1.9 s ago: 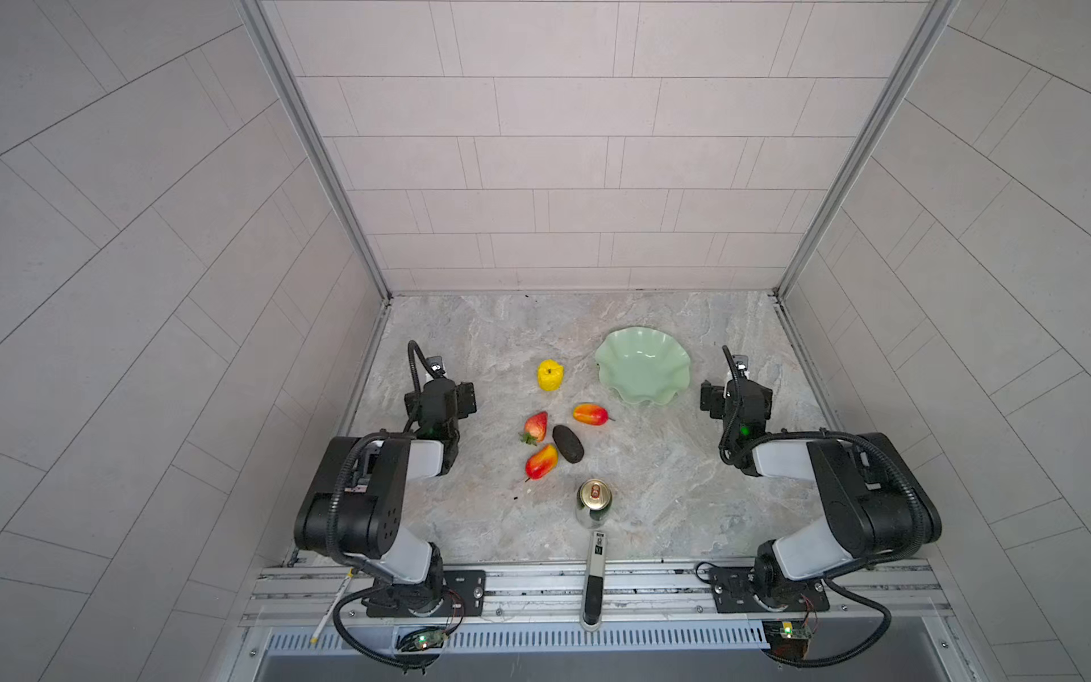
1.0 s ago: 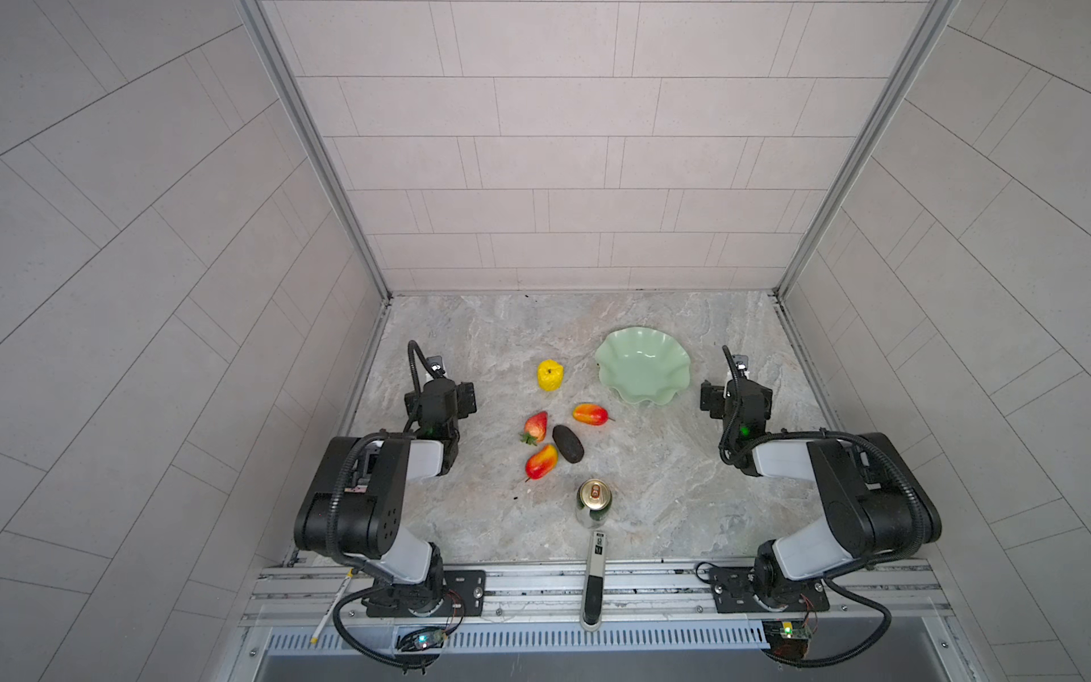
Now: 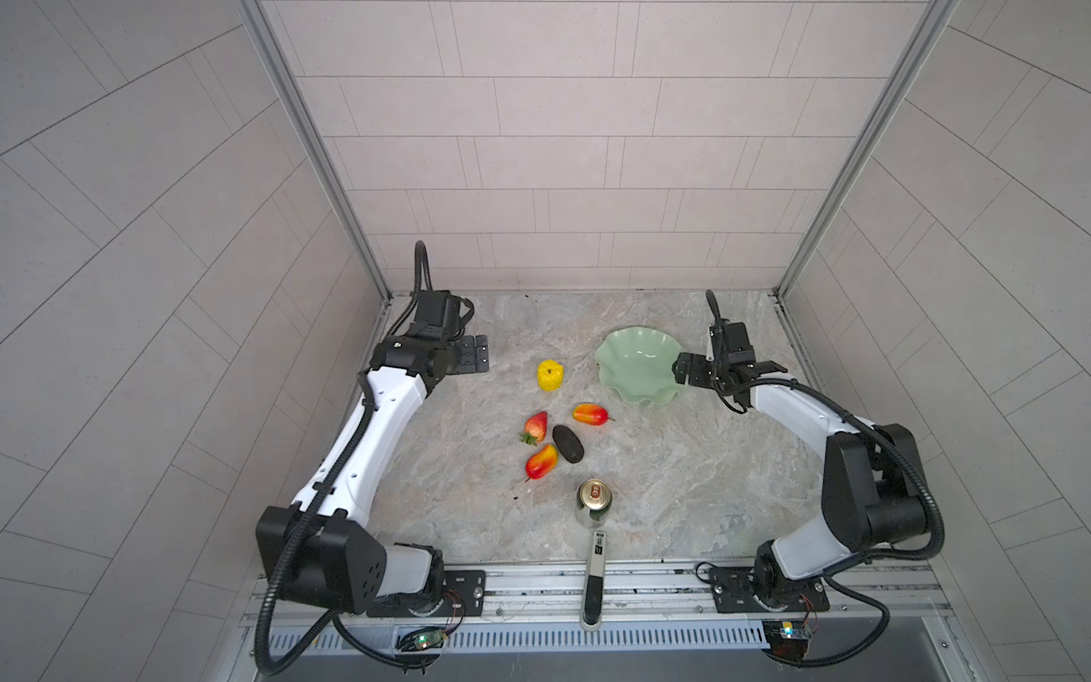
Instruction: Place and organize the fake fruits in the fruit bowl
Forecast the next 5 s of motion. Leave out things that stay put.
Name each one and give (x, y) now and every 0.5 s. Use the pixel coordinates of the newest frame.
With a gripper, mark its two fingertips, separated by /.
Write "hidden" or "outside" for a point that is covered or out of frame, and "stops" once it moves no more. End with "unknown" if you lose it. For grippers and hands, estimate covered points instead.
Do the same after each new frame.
yellow apple: (549, 375) (549, 375) (549, 375) (549, 375) (549, 375) (549, 375) (565, 369) (618, 347) (633, 358) (638, 362) hidden
left gripper: (486, 343)/(488, 365) (488, 354)/(488, 376) (487, 358)/(486, 380) (485, 358)/(483, 381) stops
right gripper: (678, 361)/(675, 377) (680, 372)/(676, 384) (684, 380)/(680, 393) (641, 381)/(643, 398) (550, 369)/(558, 392) (541, 367)/(549, 389) (558, 358)/(565, 377) (611, 335)/(618, 355) (623, 347)/(630, 366) (610, 347)/(618, 367) (539, 392)/(554, 411)

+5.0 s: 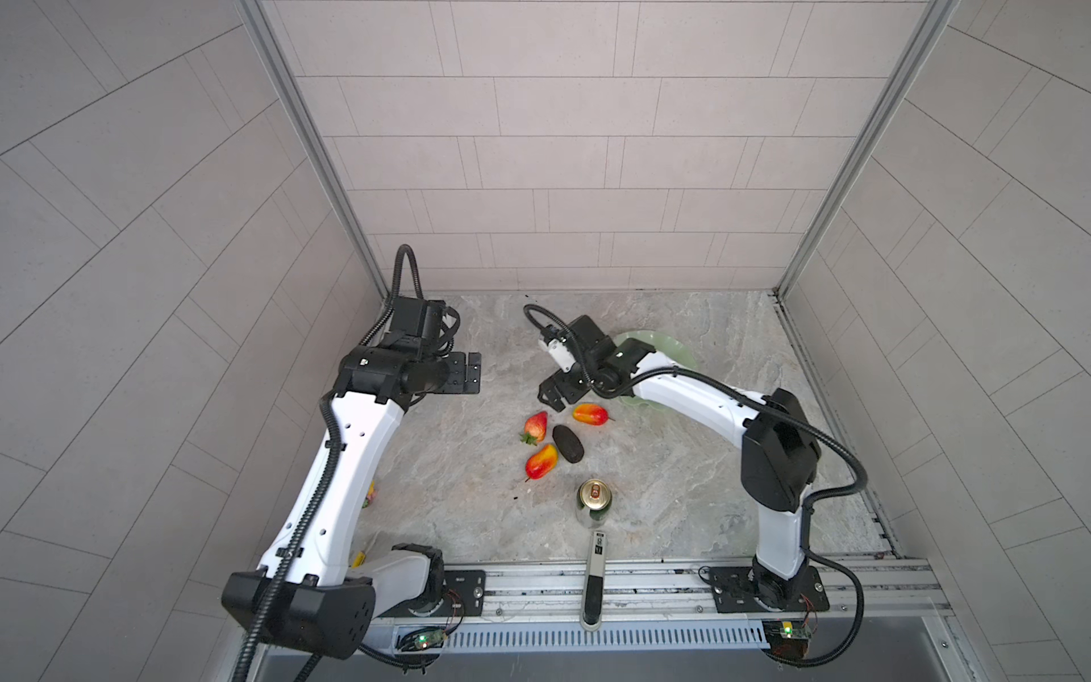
red strawberry: (535, 428) (535, 428) (536, 428) (547, 417) (620, 374) (661, 367) (661, 379) (661, 379) hidden hidden hidden
small red-orange mango: (590, 413) (590, 413) (590, 413) (590, 413) (590, 413) (590, 413) (590, 413) (590, 413) (590, 413) (586, 413) (598, 386)
right gripper: (540, 390)/(556, 409) (516, 418)/(532, 438) (522, 418)/(536, 436) (533, 407)/(545, 424) (607, 362)/(616, 381) (650, 351)/(657, 370) (655, 349)/(660, 368) (634, 362)/(641, 381) (588, 406)/(601, 423) (577, 411)/(589, 429) (594, 385)/(606, 405)

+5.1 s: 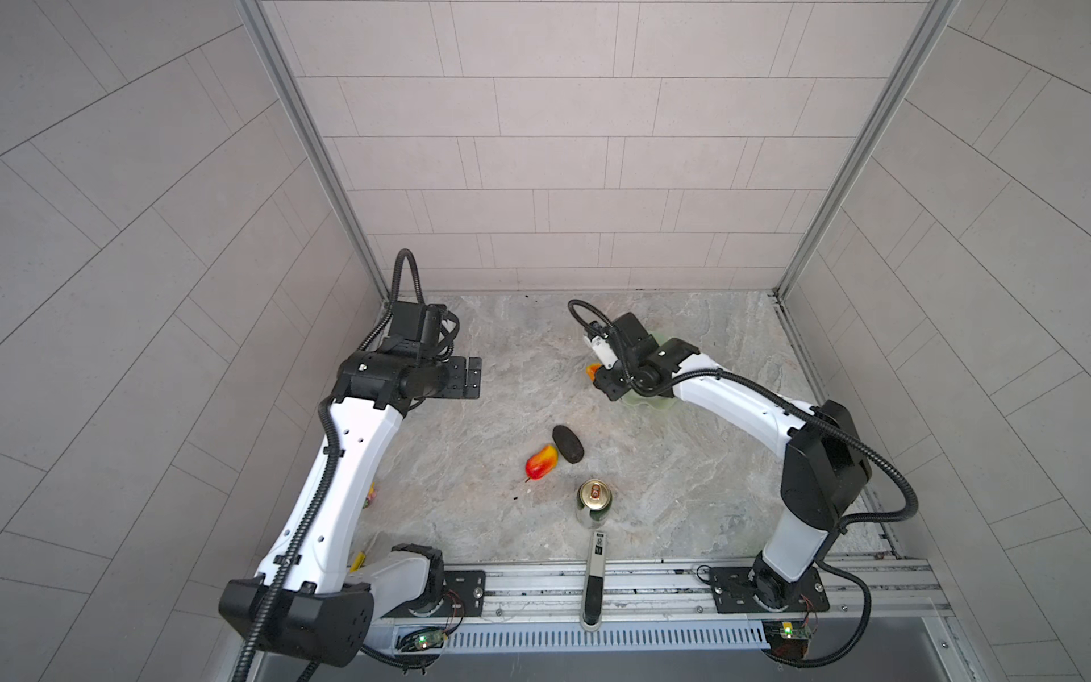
small red-orange mango: (603, 377) (638, 380) (639, 387) hidden hidden hidden (636, 385) stops
dark avocado: (568, 443) (568, 443) (568, 443) (568, 443) (571, 436) (579, 418) (631, 382) (673, 361) (668, 362) (667, 365) hidden
right gripper: (600, 377)/(612, 397) (629, 373)/(639, 390) (609, 380)/(623, 399) (575, 407)/(592, 428) (565, 428)/(581, 449) (576, 414)/(593, 433) (626, 383)/(639, 402) (667, 360)/(675, 379) (647, 355)/(658, 373) (623, 354)/(635, 373) (566, 402)/(584, 419)

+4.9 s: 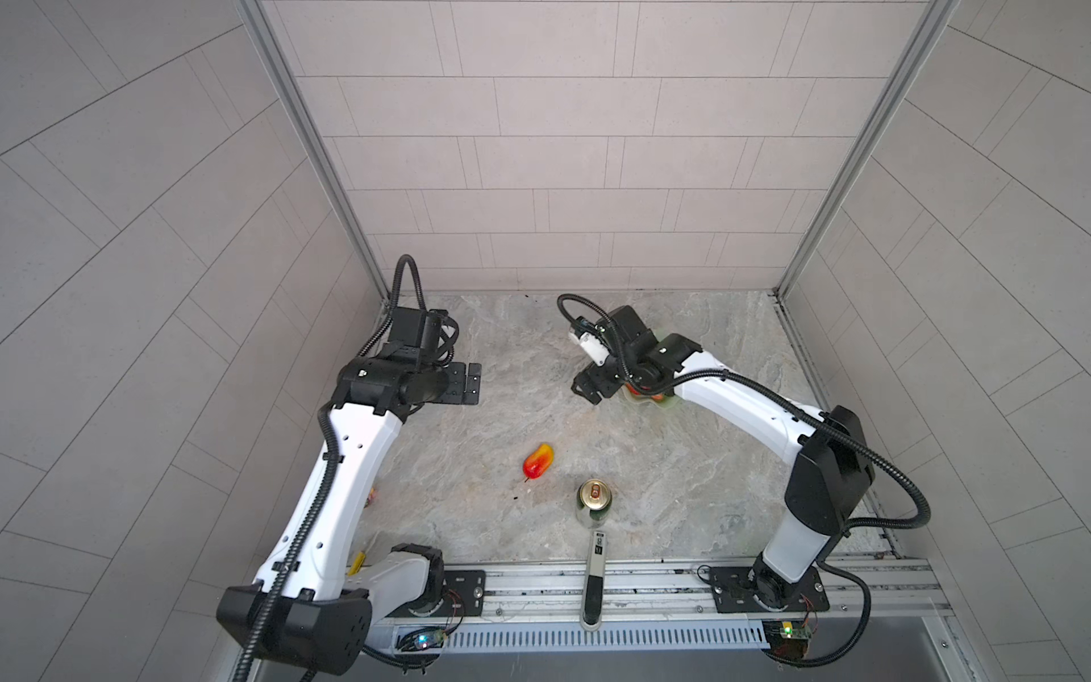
red-yellow mango: (539, 460) (539, 460) (539, 463) (536, 461) (538, 453) (578, 396) (649, 359) (675, 351) stops
right gripper: (575, 385)/(593, 402) (541, 449)/(560, 466) (531, 463)/(549, 479) (531, 457)/(549, 474) (536, 446)/(552, 464) (580, 393)/(596, 413) (643, 360)/(654, 376) (667, 349)/(676, 366) (670, 348)/(679, 367) (685, 357)/(691, 379) (717, 392)/(718, 412)

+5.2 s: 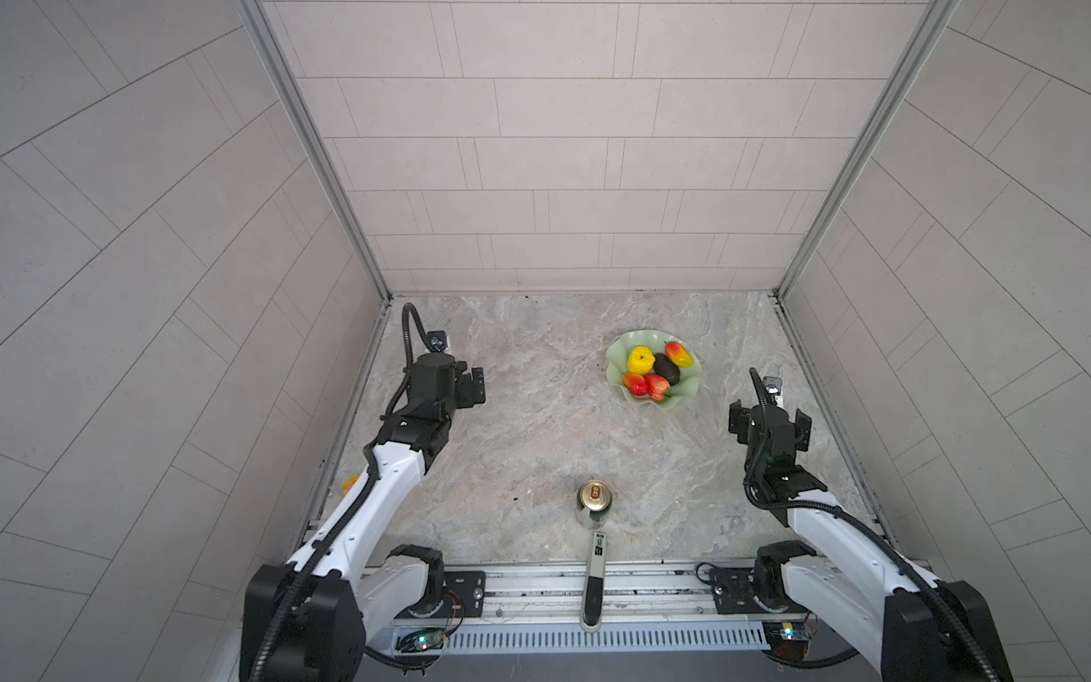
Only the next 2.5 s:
right gripper: (731, 411)/(731, 430) (708, 396)/(708, 415) (701, 392)/(701, 411) stops

